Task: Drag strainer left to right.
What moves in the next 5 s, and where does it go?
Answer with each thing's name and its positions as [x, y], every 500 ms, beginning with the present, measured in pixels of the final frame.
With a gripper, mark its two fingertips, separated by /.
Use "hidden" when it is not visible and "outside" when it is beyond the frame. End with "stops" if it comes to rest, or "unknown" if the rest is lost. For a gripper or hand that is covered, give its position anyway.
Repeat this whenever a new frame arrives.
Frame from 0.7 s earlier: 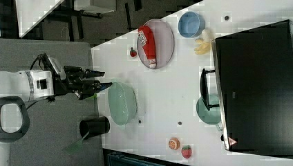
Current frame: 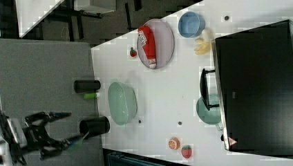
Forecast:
green oval strainer: [122, 103] [122, 103] [123, 103] [124, 103] [125, 103] [125, 103] [126, 103] [134, 102] [142, 102] [150, 101] [158, 99]
black robot gripper: [71, 114]/[83, 135] [86, 112]/[94, 128] [99, 107]/[105, 123] [112, 102]/[116, 119] [124, 97]/[127, 115] [128, 94]/[130, 112] [128, 93]/[131, 111] [137, 91]/[139, 110] [146, 90]/[148, 109] [154, 88]/[156, 109] [164, 87]/[165, 108]

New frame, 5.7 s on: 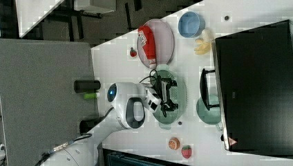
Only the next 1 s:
green oval strainer: [169, 97] [172, 97] [175, 96]
black robot gripper: [177, 84]/[178, 106] [165, 85]/[170, 106] [154, 85]/[161, 106]

